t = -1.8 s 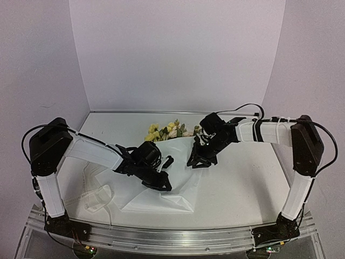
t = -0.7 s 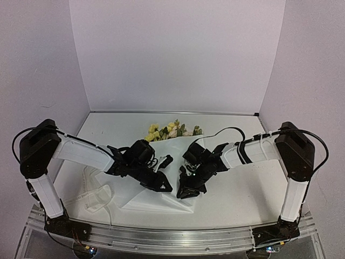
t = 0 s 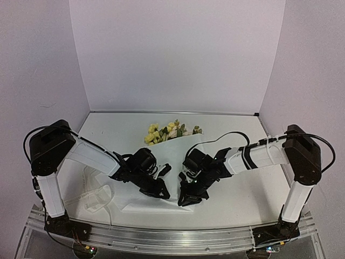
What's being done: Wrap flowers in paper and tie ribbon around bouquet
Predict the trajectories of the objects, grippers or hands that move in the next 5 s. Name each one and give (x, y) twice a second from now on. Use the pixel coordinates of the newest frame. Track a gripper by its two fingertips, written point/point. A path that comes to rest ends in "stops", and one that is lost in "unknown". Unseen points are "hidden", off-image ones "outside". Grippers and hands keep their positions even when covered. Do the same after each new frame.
white wrapping paper: (154, 176) (150, 173) (153, 167) (155, 165) (155, 165) (155, 165) (155, 165) (155, 165) (155, 165) (158, 162) (160, 158)
yellow and pink flowers: (174, 145) (172, 144) (173, 139) stops
cream printed ribbon: (94, 193) (93, 192) (93, 187) (93, 185) (93, 185) (93, 185) (93, 185) (93, 185) (93, 185) (94, 183) (96, 177)
robot's left gripper: (167, 197)/(169, 197) (160, 191)/(163, 191) (154, 181)/(159, 180) (155, 191)/(159, 190) (127, 190)/(132, 188) (112, 188)/(117, 184) (105, 195)/(112, 188) (112, 192)/(117, 184) (116, 189)/(116, 188) (120, 173)/(121, 173) (129, 161)/(129, 161)
robot's right gripper: (179, 204)/(182, 205) (174, 206)/(177, 207) (169, 195)/(171, 196) stops

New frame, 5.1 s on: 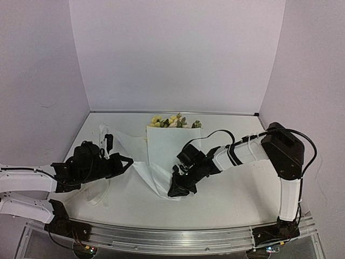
white wrapping paper: (160, 157) (171, 156) (174, 156) (175, 156) (178, 158) (178, 159) (177, 160) (178, 160) (178, 161) (178, 162) (177, 164)
robot's left gripper: (132, 161)/(132, 161) (154, 158)/(154, 158) (168, 162)/(168, 162) (177, 164)/(178, 164) (182, 169)/(182, 169) (185, 170)/(185, 170) (185, 171)/(187, 171) (174, 163)/(178, 162) (167, 176)/(170, 175) (169, 171)/(172, 170) (183, 185)/(185, 185)
robot's right gripper: (170, 195)/(172, 195) (170, 194)/(173, 195) (179, 194)/(182, 194) (181, 193)/(183, 194) (190, 179)/(197, 181) (186, 145)/(194, 151) (189, 151)/(189, 151) (194, 156)/(194, 157) stops

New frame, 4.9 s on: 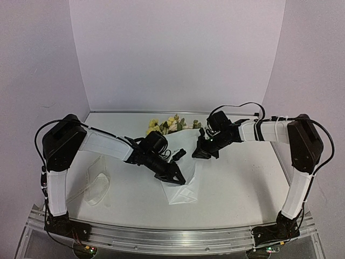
robot's left gripper: (183, 182)/(185, 182) (183, 186)/(185, 186) (183, 188)/(185, 188) (183, 189)/(185, 189) (177, 200)/(179, 200) (178, 200)/(180, 201) (174, 204)/(174, 204) (174, 204)/(174, 204) (174, 204)/(174, 204) (173, 203)/(174, 203) (170, 187)/(172, 187)
robot's right gripper: (193, 156)/(193, 156) (195, 156)/(200, 159) (192, 173)/(199, 176) (194, 182)/(195, 183) (195, 184)/(195, 184) (196, 183)/(196, 183) (197, 184)/(198, 184) (200, 184)/(203, 184) (189, 180)/(193, 181) (190, 190)/(193, 191) (189, 190)/(192, 190)

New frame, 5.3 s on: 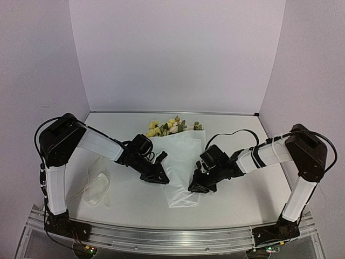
robot's left gripper: (166, 182)/(168, 182) (163, 173)/(165, 172) (158, 159)/(160, 157) (150, 141)/(152, 140) (145, 135)/(148, 133) (170, 149)/(173, 148) (177, 189)/(179, 188) (179, 197)/(181, 197) (177, 200)/(179, 200) (177, 190)/(180, 190) (176, 194)/(178, 194)
robot's right gripper: (189, 190)/(191, 190) (189, 190)/(191, 190) (188, 189)/(190, 190) (188, 189)/(191, 190) (189, 185)/(192, 187) (190, 169)/(193, 172) (194, 183)/(197, 185) (186, 190)/(190, 191) (185, 189)/(189, 191) (194, 186)/(198, 188) (189, 178)/(191, 179)

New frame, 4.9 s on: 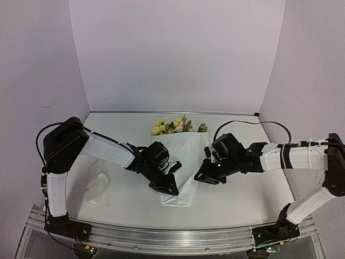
robot's left gripper: (175, 194)/(178, 194) (176, 194)/(179, 194) (171, 198)/(174, 198) (170, 199)/(172, 199) (170, 199)/(172, 199) (166, 164)/(169, 164) (181, 155)/(184, 155) (182, 158)/(185, 158) (174, 151)/(180, 152) (162, 170)/(167, 171) (164, 175)/(169, 176)
robot's right gripper: (195, 178)/(198, 180) (182, 184)/(183, 185) (186, 191)/(187, 191) (187, 190)/(188, 190) (193, 186)/(194, 187) (189, 168)/(192, 170) (198, 165)/(203, 167) (184, 155)/(189, 159) (185, 163)/(189, 166) (185, 160)/(192, 166) (190, 156)/(198, 163)

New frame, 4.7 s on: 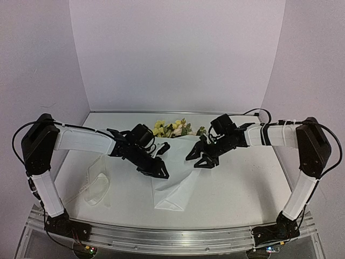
robot's left gripper: (163, 176)/(168, 177) (165, 177)/(169, 178) (165, 186)/(169, 187) (167, 200)/(171, 201) (168, 191)/(171, 193) (159, 176)/(161, 177) (164, 188)/(166, 189) (166, 194)/(167, 194) (167, 195)/(169, 195) (168, 195)/(170, 196) (168, 200)/(169, 200)
robot's right gripper: (187, 159)/(195, 166) (189, 153)/(197, 161) (184, 150)/(184, 150) (180, 143)/(180, 143) (188, 152)/(188, 152) (189, 150)/(190, 150) (191, 154)/(196, 158) (185, 172)/(188, 174) (176, 186)/(178, 187) (176, 194)/(178, 195) (177, 195)/(178, 196)

